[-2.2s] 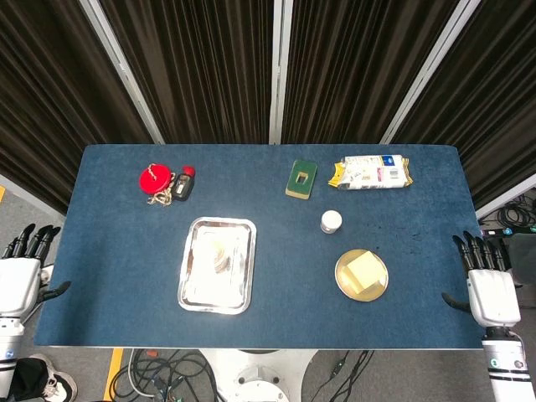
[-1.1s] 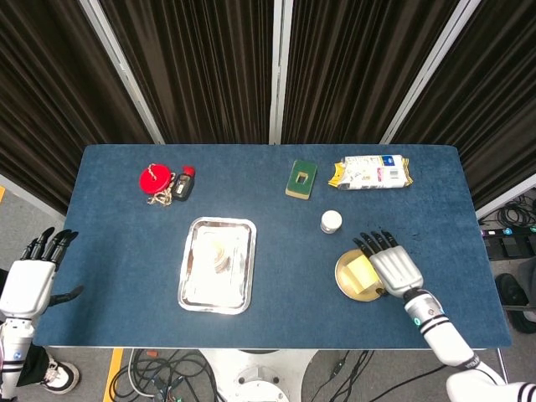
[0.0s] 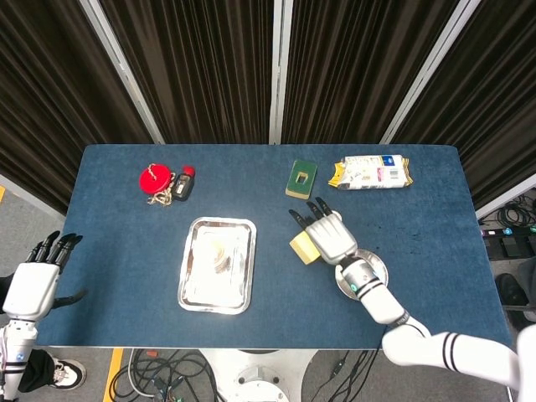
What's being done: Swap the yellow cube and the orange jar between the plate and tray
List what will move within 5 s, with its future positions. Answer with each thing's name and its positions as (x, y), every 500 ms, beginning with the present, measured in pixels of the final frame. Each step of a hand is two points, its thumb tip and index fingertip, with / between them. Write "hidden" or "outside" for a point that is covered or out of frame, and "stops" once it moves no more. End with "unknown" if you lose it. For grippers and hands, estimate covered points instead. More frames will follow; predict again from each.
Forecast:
yellow cube: (309, 244) (296, 237) stops
orange jar: (213, 255) (213, 255) (213, 255) (213, 255) (214, 257) (238, 266) (278, 286) (291, 293) (289, 292) stops
left robot hand: (87, 291)/(83, 235) (90, 290)/(87, 235) (133, 284)/(142, 229) (201, 279)/(223, 233) (212, 275)/(231, 239) (237, 282)/(256, 256) (275, 304)/(298, 278) (286, 312)/(315, 286) (270, 294)/(301, 263) (255, 271)/(287, 237) (263, 251)/(298, 221)
right robot hand: (317, 259)/(289, 210) (301, 252)/(276, 206) (342, 235)/(331, 180) (417, 251)/(426, 190) (435, 250)/(451, 188) (448, 248)/(470, 186) (459, 247)/(487, 185) (463, 248)/(494, 187) (461, 248)/(492, 187) (461, 248)/(493, 187) (466, 246)/(501, 184)

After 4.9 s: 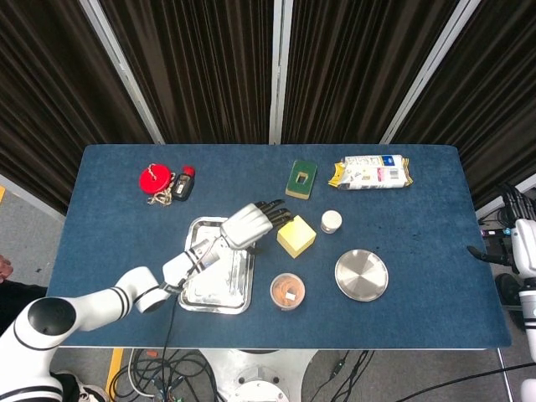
yellow cube: (296, 237) (296, 237) (296, 237) (295, 236) (266, 226) (229, 240) (217, 253) stops
left robot hand: (260, 250)/(294, 219) (274, 253)/(311, 226) (281, 254)/(318, 230) (284, 251)/(316, 231) (257, 240)/(283, 217) (224, 253)/(244, 227) (209, 264)/(231, 230) (176, 263)/(194, 218) (118, 270)/(123, 218) (97, 283)/(96, 230) (92, 287)/(90, 233)
right robot hand: (467, 247)/(501, 185) (464, 243)/(500, 181) (464, 243)/(499, 182) (462, 243)/(495, 183) (447, 245)/(469, 184) (437, 248)/(454, 187) (434, 250)/(448, 188) (413, 257)/(417, 196) (360, 287)/(338, 233) (315, 314)/(279, 272) (296, 309)/(268, 278)

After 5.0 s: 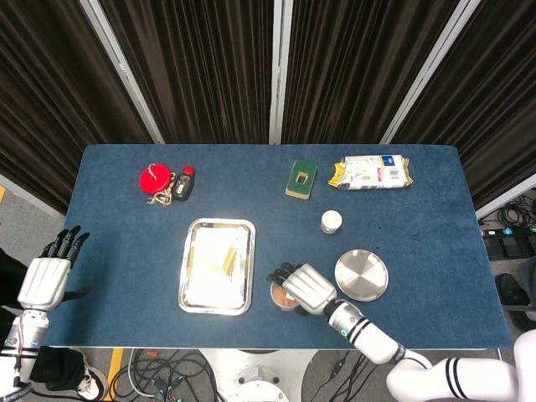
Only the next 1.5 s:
orange jar: (287, 291) (296, 280) (361, 262) (365, 272)
right robot hand: (296, 309)/(268, 278) (305, 297)/(280, 264) (363, 279)/(352, 243) (366, 290)/(353, 252)

